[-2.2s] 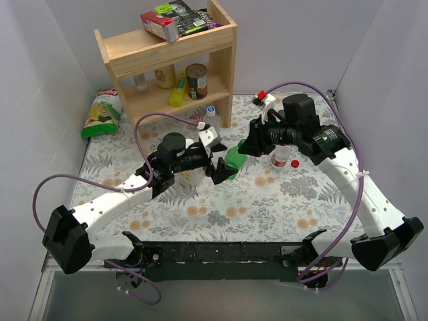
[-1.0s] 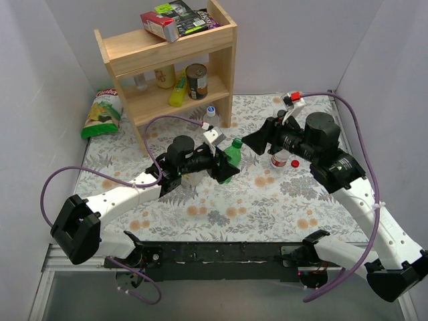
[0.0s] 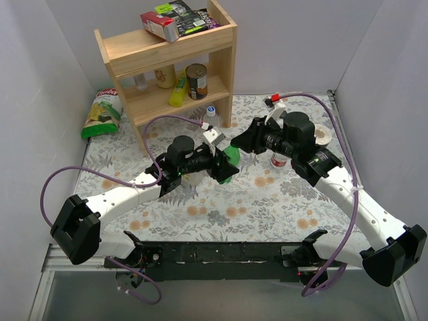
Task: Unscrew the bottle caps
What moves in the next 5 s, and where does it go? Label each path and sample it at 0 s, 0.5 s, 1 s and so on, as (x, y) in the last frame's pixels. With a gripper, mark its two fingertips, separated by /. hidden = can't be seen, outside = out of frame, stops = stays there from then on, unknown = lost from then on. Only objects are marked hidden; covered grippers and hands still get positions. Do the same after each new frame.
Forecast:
green plastic bottle: (229, 162) (229, 166) (232, 177) (232, 173) (229, 162) (229, 162) (229, 163) (230, 165) (231, 170) (232, 172) (229, 160)
green bottle cap: hidden (235, 147) (240, 158) (240, 154) (235, 143) (234, 142) hidden (235, 147) (237, 151) (238, 152) (234, 141)
robot's left gripper: (231, 160)/(239, 169) (233, 163)/(239, 174) (241, 180)/(240, 193) (239, 170)/(242, 182) (231, 161)/(239, 171) (230, 160)/(239, 170) (231, 162)/(239, 172) (231, 162)/(240, 173) (239, 175)/(240, 188) (239, 170)/(241, 182) (230, 159)/(238, 169)
robot's right gripper: (232, 140)/(237, 139) (234, 144)/(237, 142) (238, 161)/(238, 157) (241, 156)/(247, 141) (239, 140)/(250, 136) (231, 143)/(242, 140) (229, 141)/(237, 139) (230, 142)/(235, 140) (232, 157)/(232, 151) (239, 157)/(243, 141) (234, 144)/(243, 139)

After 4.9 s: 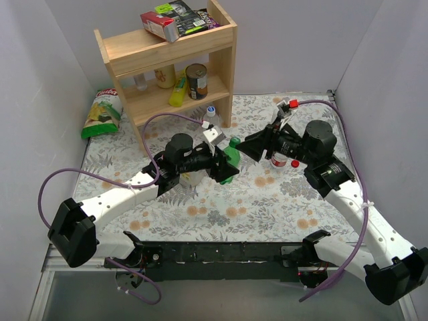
green plastic bottle: (229, 160) (229, 160) (229, 162) (230, 164) (229, 176) (229, 168) (228, 162) (227, 158) (228, 159) (230, 160) (233, 166)
green bottle cap: (235, 141) (233, 140) hidden hidden (233, 157) (235, 148) (233, 142) (231, 138) hidden hidden (240, 143)
robot's left gripper: (232, 160)/(239, 170) (230, 159)/(238, 169) (231, 161)/(239, 171) (232, 162)/(240, 173) (237, 175)/(236, 188) (237, 168)/(238, 180) (229, 156)/(236, 166) (229, 157)/(236, 166) (230, 159)/(238, 169) (231, 159)/(239, 169) (241, 165)/(243, 177)
robot's right gripper: (236, 144)/(245, 138) (231, 144)/(240, 140) (229, 142)/(236, 139) (230, 142)/(234, 140) (228, 157)/(228, 151) (236, 158)/(240, 143) (229, 147)/(238, 141) (227, 143)/(236, 139) (226, 140)/(234, 137) (228, 138)/(233, 136) (235, 144)/(237, 139)

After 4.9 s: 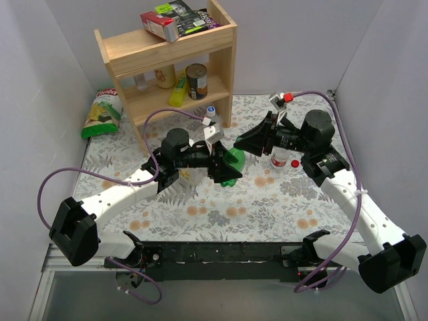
green plastic bottle: (233, 165) (234, 173) (235, 173) (232, 163) (228, 156) (228, 156) (229, 158) (230, 160) (231, 162) (234, 176) (232, 174)
green bottle cap: (239, 142) (242, 151) (243, 152) (238, 142) (233, 135) (233, 135) hidden hidden (236, 143) (242, 151) hidden
robot's left gripper: (239, 163)/(243, 175) (244, 172)/(242, 185) (244, 174)/(242, 187) (242, 168)/(243, 180) (229, 155)/(237, 164) (229, 155)/(237, 164) (231, 157)/(239, 167) (232, 158)/(240, 168) (234, 160)/(241, 170) (243, 174)/(241, 187) (242, 176)/(240, 189)
robot's right gripper: (235, 142)/(237, 138) (238, 153)/(237, 147) (240, 156)/(238, 144) (241, 145)/(246, 131) (231, 138)/(240, 133) (229, 140)/(239, 136) (228, 137)/(238, 133) (227, 137)/(234, 134) (228, 137)/(233, 134) (235, 153)/(234, 147) (245, 139)/(245, 132)

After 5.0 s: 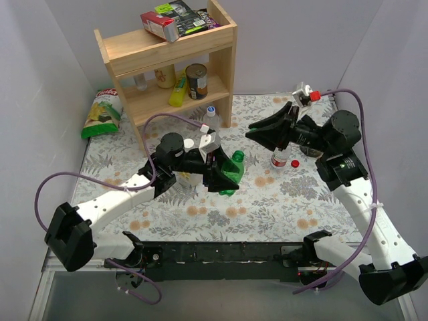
green plastic bottle: (231, 174) (225, 162) (222, 157) (222, 157) (222, 157) (225, 158) (227, 159) (227, 160) (226, 159) (235, 159) (241, 159)
robot's left gripper: (240, 172)/(240, 185) (228, 153)/(234, 168) (228, 153)/(233, 168) (228, 153)/(233, 168) (228, 154)/(233, 168) (228, 156)/(235, 168) (230, 158)/(237, 168) (230, 158)/(237, 169) (230, 158)/(236, 169) (223, 145)/(236, 164) (177, 118)/(198, 128)
robot's right gripper: (246, 132)/(249, 126) (246, 165)/(252, 163) (250, 169)/(257, 168) (253, 167)/(259, 167) (248, 162)/(261, 160) (247, 129)/(261, 126) (238, 138)/(246, 129) (229, 145)/(235, 138) (224, 143)/(228, 139) (239, 136)/(245, 132) (238, 143)/(244, 140)

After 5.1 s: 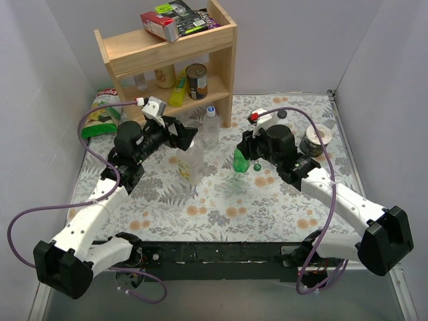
clear plastic bottle: (211, 128) (211, 128) (211, 128) (211, 128) (211, 128) (211, 128) (213, 127) (217, 132) (224, 143) (224, 155) (224, 164)
blue and white bottle cap: (211, 110) (211, 110) (211, 110) (211, 110) hidden hidden hidden hidden (241, 125) (238, 129) (236, 135)
robot's left gripper: (175, 118)/(197, 128) (173, 124)/(195, 132) (173, 124)/(195, 132) (173, 123)/(194, 132) (172, 125)/(194, 132) (172, 127)/(194, 134) (173, 127)/(195, 135) (201, 120)/(221, 135) (219, 136)/(230, 158) (229, 150)/(235, 169) (233, 154)/(238, 166)
robot's right gripper: (238, 145)/(244, 141) (235, 147)/(242, 143) (236, 148)/(242, 144) (223, 136)/(238, 127) (204, 116)/(218, 109) (204, 118)/(216, 112) (207, 114)/(214, 111) (222, 107)/(230, 103) (233, 128)/(240, 122) (224, 141)/(229, 136) (226, 143)/(233, 138)

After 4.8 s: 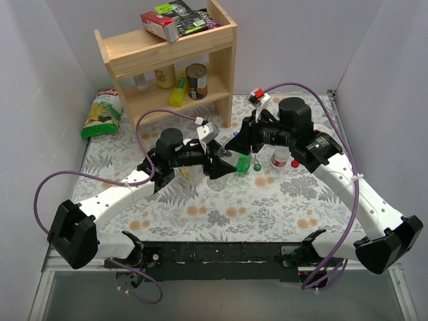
clear plastic bottle: (224, 165) (224, 163) (224, 162) (224, 165) (225, 173) (226, 171) (224, 164) (224, 164) (225, 165) (227, 172) (228, 176)
blue and white bottle cap: (237, 136) (235, 133) hidden hidden (237, 148) (237, 143) (234, 135) (233, 135) (234, 135) (236, 144) (238, 148)
robot's left gripper: (232, 155)/(237, 167) (232, 155)/(238, 165) (231, 155)/(238, 165) (231, 155)/(237, 166) (236, 169)/(236, 182) (235, 164)/(238, 176) (229, 156)/(236, 166) (230, 157)/(237, 167) (231, 158)/(238, 168) (237, 164)/(240, 176) (240, 176)/(237, 189)
robot's right gripper: (225, 145)/(231, 140) (226, 136)/(238, 128) (226, 133)/(235, 129) (227, 133)/(232, 130) (232, 150)/(232, 144) (235, 145)/(242, 131) (232, 139)/(242, 135) (227, 138)/(235, 135) (228, 137)/(233, 134) (231, 144)/(233, 139) (234, 158)/(233, 152)

